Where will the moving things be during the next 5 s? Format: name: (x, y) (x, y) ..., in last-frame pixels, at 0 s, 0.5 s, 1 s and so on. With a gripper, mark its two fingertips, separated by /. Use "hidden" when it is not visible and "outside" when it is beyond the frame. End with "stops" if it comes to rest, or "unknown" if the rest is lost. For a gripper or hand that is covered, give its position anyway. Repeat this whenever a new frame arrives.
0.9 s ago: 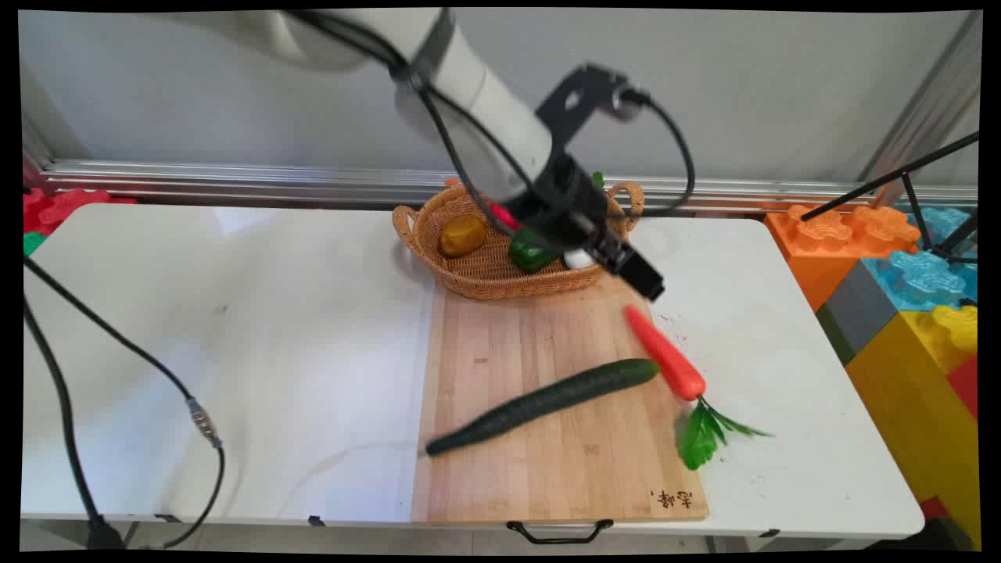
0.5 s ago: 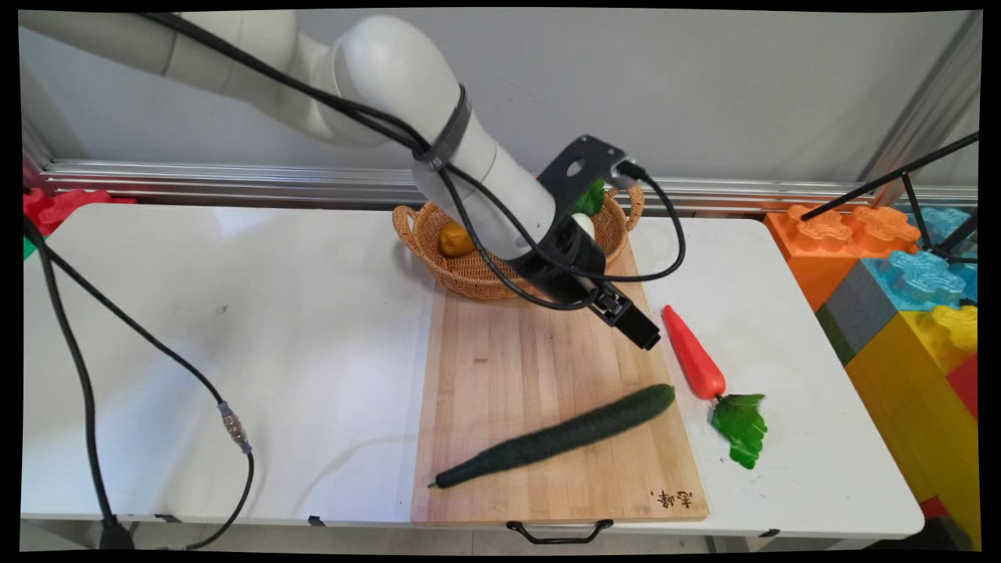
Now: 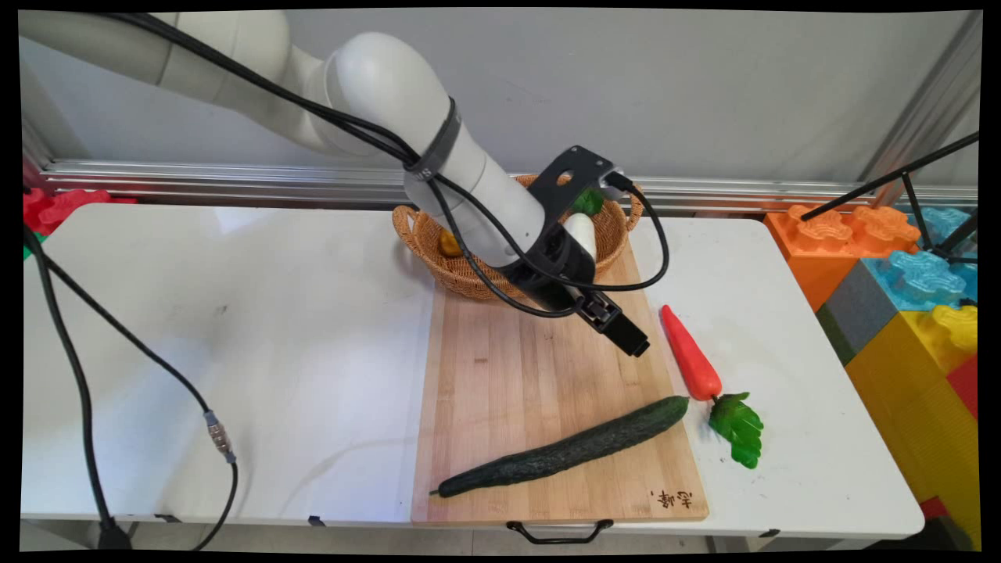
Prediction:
dark green cucumber: (565, 454) (559, 434) stops
brown potato: (463, 236) (463, 236) (463, 236) (463, 236) (463, 236) (463, 236) (464, 237) (471, 239) (469, 239) (468, 217) (474, 202)
black robot gripper: (638, 353)/(644, 342) (607, 312)/(614, 300) (552, 263)/(560, 252) (503, 224)/(497, 184) (460, 192)/(447, 152) (454, 210)/(440, 172) (471, 237)/(455, 202) (482, 248)/(465, 218) (486, 246)/(466, 225) (488, 222)/(467, 203) (496, 205)/(474, 187)

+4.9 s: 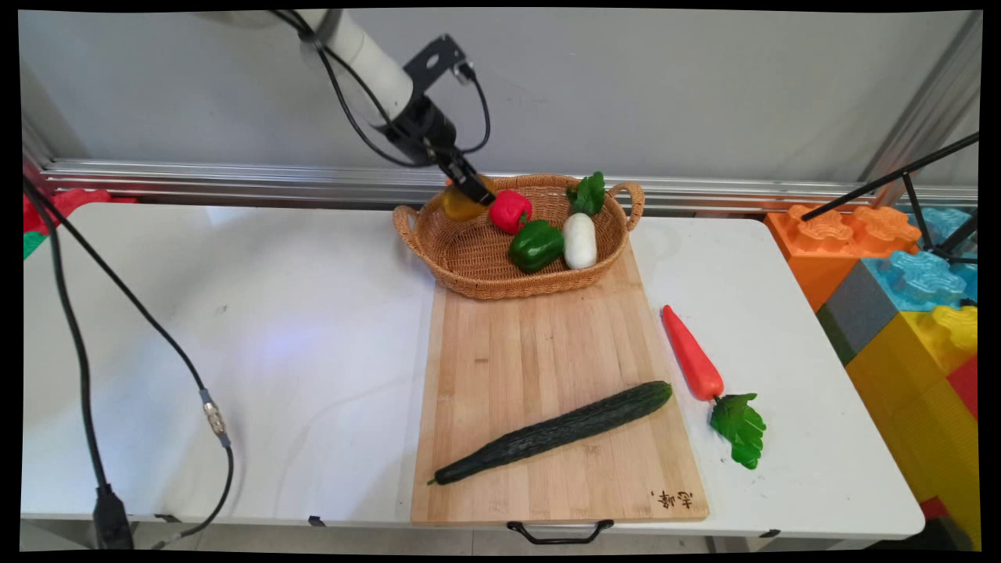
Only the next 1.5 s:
brown potato: (468, 199) (515, 221) (558, 278) (575, 328)
black robot gripper: (490, 202)/(468, 185) (541, 224)/(516, 204) (585, 285)/(560, 263) (597, 336)/(575, 313)

